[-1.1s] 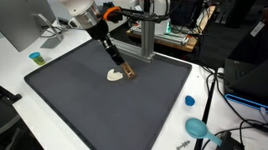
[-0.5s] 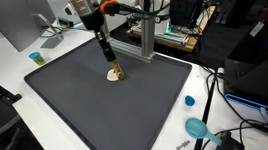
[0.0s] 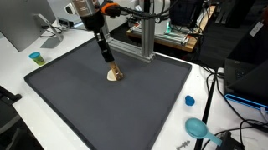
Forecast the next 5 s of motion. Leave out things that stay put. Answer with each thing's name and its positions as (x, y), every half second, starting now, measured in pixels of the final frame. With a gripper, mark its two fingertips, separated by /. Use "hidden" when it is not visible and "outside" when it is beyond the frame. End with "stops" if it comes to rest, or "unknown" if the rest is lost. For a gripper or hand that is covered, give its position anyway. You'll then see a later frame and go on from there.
wooden dough roller: (115, 70) (111, 71) (107, 73) (100, 73) (93, 72) (99, 58) (106, 44) (118, 26) (125, 28) (126, 29) (127, 29)
gripper: (106, 50)/(107, 55) (103, 51)/(103, 56) (99, 52)/(99, 58) (94, 55)/(93, 60) (88, 49)/(88, 54) (99, 25)/(102, 29) (106, 17)/(109, 20) outside/(123, 1) outside/(130, 1) (125, 8)/(130, 11) (126, 6)/(132, 9)

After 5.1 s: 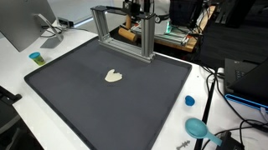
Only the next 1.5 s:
wooden dough roller: (128, 30) (130, 30) (132, 29) (134, 29)
gripper: (126, 5)/(132, 8) (126, 7)/(133, 8) (125, 4)/(136, 6) outside

